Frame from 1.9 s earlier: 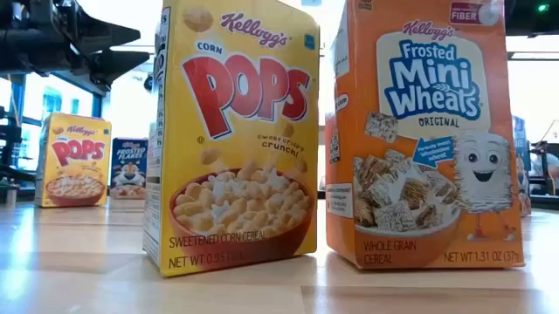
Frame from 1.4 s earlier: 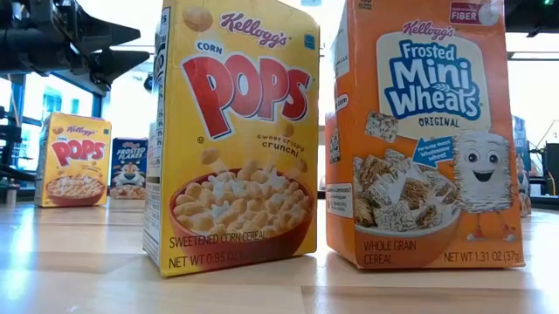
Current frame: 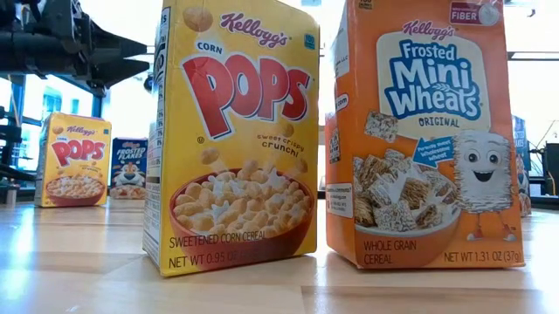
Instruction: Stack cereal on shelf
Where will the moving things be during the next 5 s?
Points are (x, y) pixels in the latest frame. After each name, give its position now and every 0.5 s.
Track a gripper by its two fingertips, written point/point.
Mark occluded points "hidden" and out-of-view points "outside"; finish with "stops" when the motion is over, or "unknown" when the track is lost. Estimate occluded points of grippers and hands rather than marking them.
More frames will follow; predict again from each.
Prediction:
robot's right gripper: (430, 2)/(414, 21) (461, 48)/(437, 65) (482, 77)/(453, 91) (498, 115)/(464, 122) (504, 133)/(466, 137) (509, 154)/(470, 155) (502, 156)/(476, 156) (491, 149)/(469, 149) (418, 79)/(407, 84) (356, 20)/(353, 23) (337, 20)/(338, 19)

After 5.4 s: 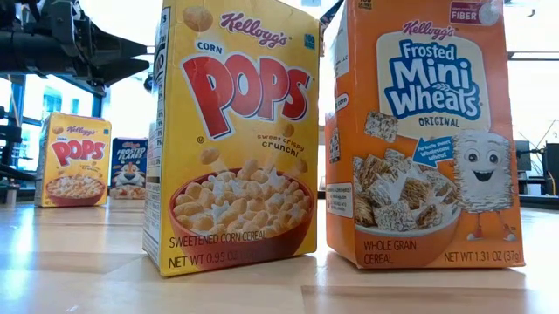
blue Frosted Flakes box: (346, 42) (351, 54) (355, 73) (358, 78) hidden hidden hidden hidden hidden hidden hidden
robot's right gripper: (335, 24)/(338, 22) (333, 60)/(336, 58) (337, 92)/(338, 90) (345, 94)/(344, 93) (348, 90)/(347, 90) (347, 99)/(346, 99) (343, 99)/(343, 98) (340, 99)/(340, 98) (337, 103)/(336, 102) (333, 102)/(333, 100) (329, 92)/(329, 89)

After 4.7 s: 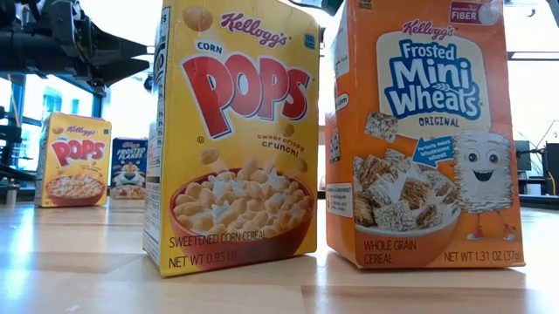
robot's left gripper: (149, 63)/(147, 50) (149, 63)/(147, 50) (149, 63)/(147, 50) (149, 63)/(147, 50) (149, 63)/(147, 50) (149, 63)/(147, 50) (149, 63)/(147, 50) (149, 62)/(147, 49) (145, 44)/(143, 26) (148, 30)/(148, 13) (154, 41)/(161, 27)
robot's right gripper: (333, 102)/(332, 99) (330, 86)/(331, 82) (334, 63)/(334, 63) (340, 31)/(339, 37) (367, 22)/(363, 32) (382, 42)/(380, 53) (363, 60)/(363, 71) (355, 51)/(355, 64) stops

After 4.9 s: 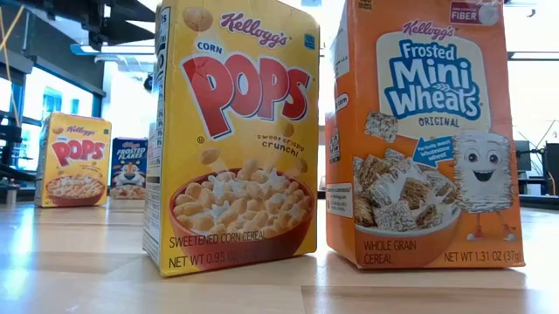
yellow Corn Pops box: (73, 160) (73, 160) (73, 160) (73, 160) (73, 160) (73, 160) (74, 160) (74, 155) (147, 98) hidden hidden
robot's left gripper: (156, 36)/(162, 21) (136, 63)/(149, 49) (108, 92)/(124, 80) (86, 106)/(103, 97) (82, 117)/(99, 111) (79, 127)/(97, 125) (78, 136)/(91, 137) (85, 133)/(92, 133) (147, 79)/(152, 76) (191, 37)/(194, 35) (216, 50)/(218, 53)
robot's right gripper: (354, 54)/(355, 65) (355, 56)/(356, 67) (356, 58)/(357, 68) (357, 59)/(357, 68) (357, 59)/(357, 68) (357, 59)/(357, 69) (357, 59)/(357, 69) (357, 59)/(357, 69) (357, 59)/(357, 69) (357, 59)/(357, 69) (360, 65)/(360, 75)

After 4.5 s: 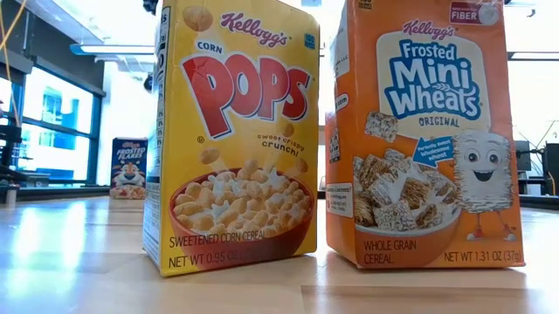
robot's left gripper: (191, 37)/(194, 35) (216, 50)/(218, 53) (227, 66)/(228, 68) (224, 73)/(224, 74) (215, 81)/(215, 82) (217, 81)/(216, 80) (216, 90)/(214, 91) (218, 92)/(216, 93) (219, 92)/(217, 94) (218, 92)/(216, 94) (222, 89)/(221, 92)
robot's right gripper: (357, 59)/(357, 69) (360, 65)/(360, 75) (360, 65)/(361, 75) (356, 77)/(357, 86) (346, 77)/(348, 86) (344, 73)/(346, 82) stops

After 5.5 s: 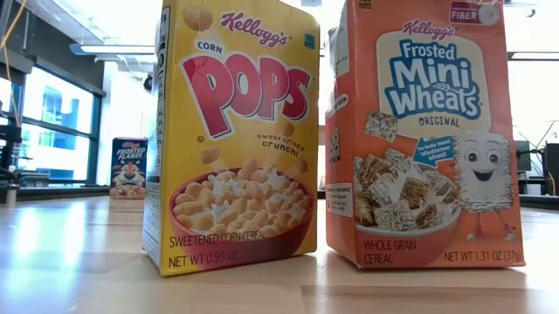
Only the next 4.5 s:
robot's left gripper: (222, 89)/(220, 92) (222, 87)/(220, 92) (222, 69)/(223, 72) (219, 51)/(220, 50) (218, 34)/(220, 30) (216, 39)/(217, 33) (198, 42)/(200, 33) (187, 48)/(188, 38) (189, 44)/(187, 31) (190, 44)/(190, 34)
robot's right gripper: (344, 72)/(345, 82) (344, 72)/(345, 82) (344, 72)/(345, 82) (340, 64)/(342, 77) (338, 63)/(342, 75) (340, 55)/(340, 72) (335, 41)/(337, 67) (326, 9)/(328, 41) outside (281, 8)/(294, 33)

